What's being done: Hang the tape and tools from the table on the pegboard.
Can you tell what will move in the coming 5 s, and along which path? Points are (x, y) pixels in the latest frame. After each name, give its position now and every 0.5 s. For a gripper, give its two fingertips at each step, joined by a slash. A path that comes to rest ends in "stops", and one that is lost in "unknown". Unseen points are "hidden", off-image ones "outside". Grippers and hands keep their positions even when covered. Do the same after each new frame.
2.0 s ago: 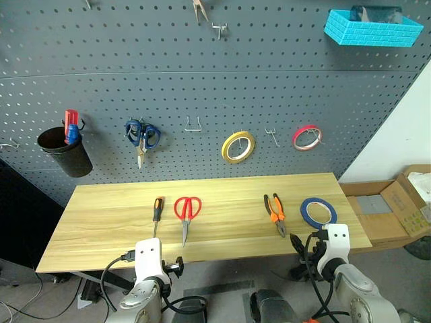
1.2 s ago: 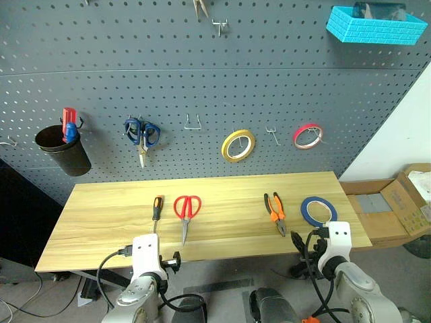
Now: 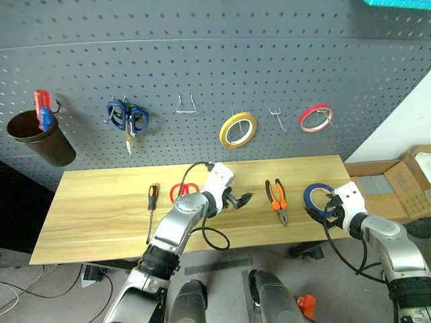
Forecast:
blue tape roll: (321, 200) (325, 190) (328, 184) (331, 179) (334, 174) (303, 159) (281, 147) (274, 142) (274, 144) (272, 136) (266, 129)
left gripper: (224, 173)/(253, 194) (271, 172)/(286, 212) (267, 169)/(285, 208) (260, 167)/(278, 200) (253, 166)/(271, 192) (241, 162)/(261, 186) (235, 156)/(258, 178) (235, 154)/(258, 176) (236, 154)/(259, 176) (234, 159)/(257, 181) (226, 197)/(244, 219)
right gripper: (305, 208)/(330, 194) (299, 201)/(323, 188) (303, 196)/(321, 186) (307, 192)/(319, 184) (312, 188)/(317, 182) (285, 176)/(291, 169) (267, 167)/(273, 159) (263, 163)/(267, 154) (264, 164)/(268, 155) (263, 173)/(277, 152) (263, 179)/(286, 174)

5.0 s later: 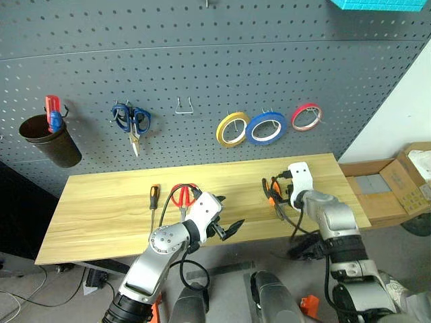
blue tape roll: (266, 129) (273, 122) (280, 119) (281, 122) (284, 130) (292, 138) (300, 132) (311, 129) (309, 127) (305, 125) (293, 123)
orange and black pliers: (274, 196) (275, 191) (275, 190) (260, 177) (228, 126) (199, 44) (220, 39) (232, 24) (219, 57) (210, 72) (197, 77)
red-handled scissors: (184, 203) (181, 197) (182, 195) (185, 196) (190, 198) (195, 200) (198, 192) (203, 187) (200, 188) (196, 189) (190, 191)
black and orange screwdriver: (154, 205) (149, 201) (151, 199) (153, 198) (159, 200) (166, 201) (168, 192) (172, 185) (170, 186) (166, 187) (159, 191)
left gripper: (226, 197)/(244, 219) (215, 198)/(236, 217) (213, 199)/(236, 219) (203, 194)/(229, 211) (178, 169)/(211, 183) (154, 129)/(192, 139) (148, 125)/(186, 138) (145, 112)/(183, 125) (139, 119)/(177, 131) (143, 138)/(179, 148) (155, 170)/(187, 176)
right gripper: (263, 179)/(286, 174) (264, 174)/(283, 172) (263, 174)/(279, 172) (244, 160)/(257, 159) (207, 110)/(220, 110) (180, 38)/(193, 44) (203, 28)/(215, 35) (213, 11)/(228, 20) (202, 49)/(228, 48) (200, 113)/(229, 97) (208, 169)/(227, 143)

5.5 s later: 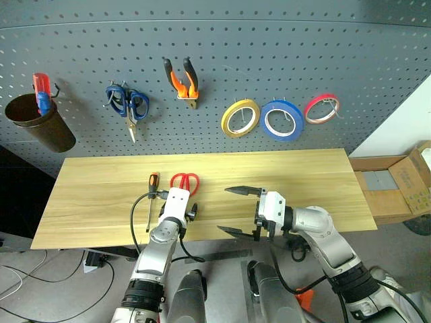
blue tape roll: (281, 120) (281, 120) (282, 120) (282, 120) (284, 121) (281, 121) (284, 121) (286, 127) (292, 145) stops
orange and black pliers: (184, 83) (183, 83) (183, 83) (184, 83) (187, 83) (184, 83) (186, 83) (195, 90) (214, 109) (213, 111) (211, 111)
red-handled scissors: (184, 193) (182, 193) (180, 194) (178, 194) (180, 193) (181, 192) (180, 194) (170, 179) (122, 129) (150, 137) (159, 137)
black and orange screwdriver: (152, 195) (152, 195) (152, 195) (152, 194) (154, 195) (153, 195) (154, 194) (160, 198) (171, 203) stops
left gripper: (168, 201)/(196, 203) (170, 203)/(191, 203) (169, 204)/(189, 204) (172, 207)/(183, 207) (173, 204)/(186, 204) (174, 202)/(182, 201) (175, 205)/(181, 205) (162, 189)/(169, 190) (114, 143)/(128, 143) (143, 152)/(156, 153) (148, 152)/(168, 153)
right gripper: (217, 226)/(224, 189) (221, 227)/(227, 191) (224, 222)/(231, 187) (226, 219)/(233, 184) (226, 216)/(234, 182) (226, 214)/(234, 181) (228, 207)/(236, 176) (225, 190)/(238, 157) (210, 176)/(226, 137) (213, 161)/(228, 125) (215, 163)/(231, 126)

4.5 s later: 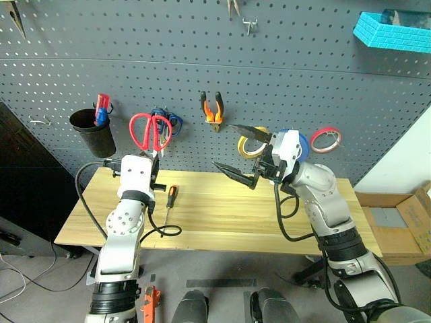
blue tape roll: (290, 146) (289, 146) (289, 141) (292, 129) (296, 120) (294, 119) (293, 131) (295, 145) (292, 137) (298, 125) (294, 124)
orange and black pliers: (213, 111) (211, 111) (207, 105) (201, 90) (197, 77) (195, 77) (204, 90) (218, 108) (209, 96) (205, 80) (198, 80)
red-handled scissors: (150, 137) (159, 137) (154, 130) (144, 117) (136, 108) (134, 108) (145, 117) (166, 127) (153, 122) (145, 108) (138, 110)
black and orange screwdriver: (170, 204) (169, 204) (167, 201) (162, 194) (158, 190) (160, 188) (141, 186) (34, 30) (46, 24) (49, 53) (40, 82)
left gripper: (143, 152)/(156, 153) (148, 152)/(168, 153) (137, 160)/(170, 162) (129, 184)/(164, 186) (144, 187)/(167, 187) (154, 184)/(161, 184) (137, 186)/(143, 188) (26, 38)/(42, 39) (40, 27)/(52, 27) (44, 59)/(55, 59) (38, 84)/(50, 84)
right gripper: (213, 161)/(228, 125) (215, 163)/(231, 126) (209, 173)/(224, 137) (193, 197)/(205, 162) (193, 195)/(205, 161) (196, 195)/(209, 162) (206, 172)/(228, 137) (169, 130)/(197, 92) (156, 108)/(185, 67) (164, 122)/(191, 88) (169, 124)/(197, 92)

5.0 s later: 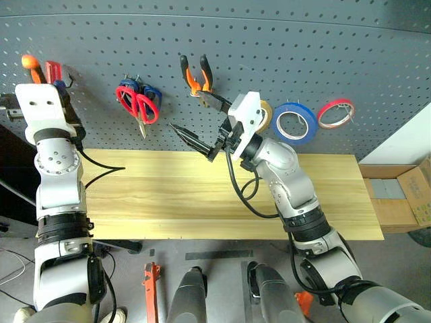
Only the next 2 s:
blue tape roll: (294, 124) (299, 125) (297, 128) (291, 137) (284, 145)
orange and black pliers: (198, 80) (205, 80) (207, 84) (207, 98) (207, 111)
red-handled scissors: (138, 110) (144, 108) (147, 110) (153, 122) (158, 133)
black and orange screwdriver: (40, 82) (58, 89) (68, 95) (81, 106) (94, 118)
left gripper: (38, 84)/(50, 84) (39, 92)/(72, 91) (63, 110)/(115, 109) (127, 155)/(168, 156) (156, 196)/(191, 197)
right gripper: (169, 124)/(197, 92) (181, 136)/(204, 104) (203, 157)/(226, 125) (241, 183)/(266, 162) (269, 198)/(296, 189)

